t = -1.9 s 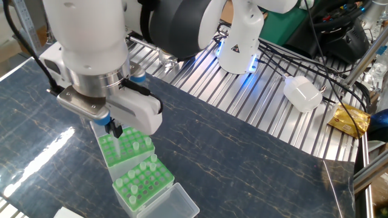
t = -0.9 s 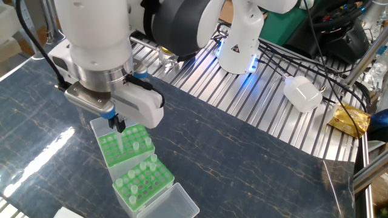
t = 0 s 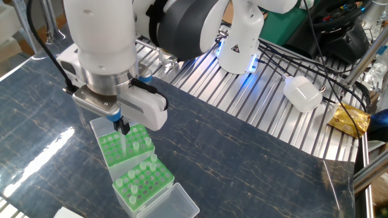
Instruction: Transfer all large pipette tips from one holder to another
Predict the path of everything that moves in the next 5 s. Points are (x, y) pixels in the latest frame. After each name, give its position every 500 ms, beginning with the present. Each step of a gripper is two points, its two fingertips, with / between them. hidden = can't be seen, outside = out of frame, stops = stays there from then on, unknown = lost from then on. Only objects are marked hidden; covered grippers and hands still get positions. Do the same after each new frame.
clear large pipette tip: (123, 142) (122, 146) (122, 147) (123, 150) (123, 154) (124, 156) (124, 156) (124, 156) hidden hidden hidden
gripper: (122, 130)/(124, 131) (121, 135)/(124, 136) (121, 135)/(124, 137) (121, 135)/(124, 137) (121, 135)/(124, 137) (117, 133)/(128, 139) (115, 134)/(146, 150) (122, 143)/(153, 160) (122, 156)/(155, 174) (122, 162)/(155, 180) (122, 175)/(155, 194)

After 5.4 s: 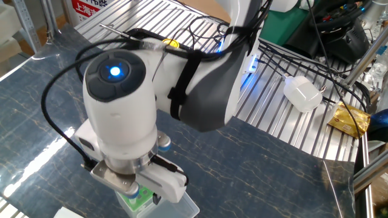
gripper: (124, 181)/(156, 199) (125, 186)/(156, 204) (126, 190)/(157, 208) (125, 194)/(156, 210) (123, 194)/(154, 210) (123, 194)/(154, 210) (124, 194)/(155, 209) (124, 194)/(155, 209) (124, 194)/(155, 209) (124, 194)/(155, 209) (138, 201)/(140, 202)

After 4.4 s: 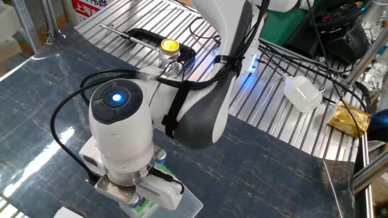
clear large pipette tip: hidden hidden (135, 204) (133, 199) (132, 195) (131, 187) (131, 180) (128, 174) (124, 168) (119, 163) (111, 158)
gripper: (124, 194)/(155, 209) (138, 201)/(140, 202) (137, 199)/(139, 200) (134, 192)/(136, 193) (133, 186)/(136, 188) (133, 179)/(135, 180) (132, 172)/(134, 173) (132, 163)/(134, 165) (130, 158)/(132, 159) (121, 152)/(124, 153) (109, 143)/(111, 145)

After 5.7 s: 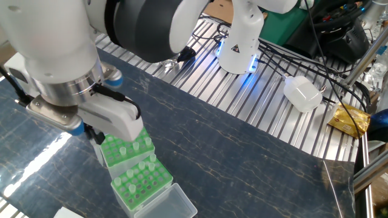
clear large pipette tip: (99, 152) (101, 149) (104, 144) (106, 144) (106, 144) (106, 147) (108, 151) (108, 152) (109, 154) (110, 160) (110, 160)
gripper: (97, 140)/(99, 141) (100, 132)/(103, 134) (103, 131)/(105, 132) (104, 131)/(106, 132) (105, 131)/(108, 132) (105, 135)/(107, 136) (107, 140)/(109, 141) (106, 140)/(108, 141) (106, 141)/(108, 141) (106, 141)/(108, 141) (95, 135)/(121, 147)

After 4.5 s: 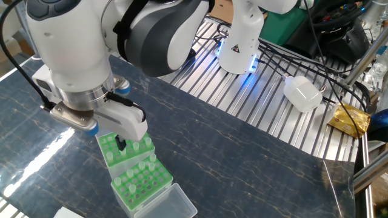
gripper: (106, 141)/(108, 141) (97, 136)/(118, 146) (100, 135)/(131, 151) (108, 138)/(138, 155) (115, 140)/(141, 162) (124, 143)/(145, 170) (131, 146)/(144, 178) (134, 148)/(142, 181) (137, 150)/(140, 185) stops

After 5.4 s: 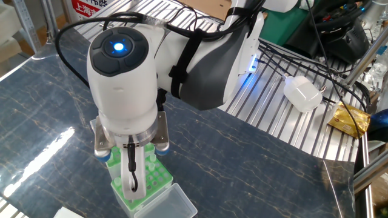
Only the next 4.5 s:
gripper: (138, 160)/(139, 175) (140, 171)/(140, 171) (141, 177)/(141, 177) (141, 181)/(141, 181) (138, 183)/(138, 183) (135, 186)/(135, 186) stops

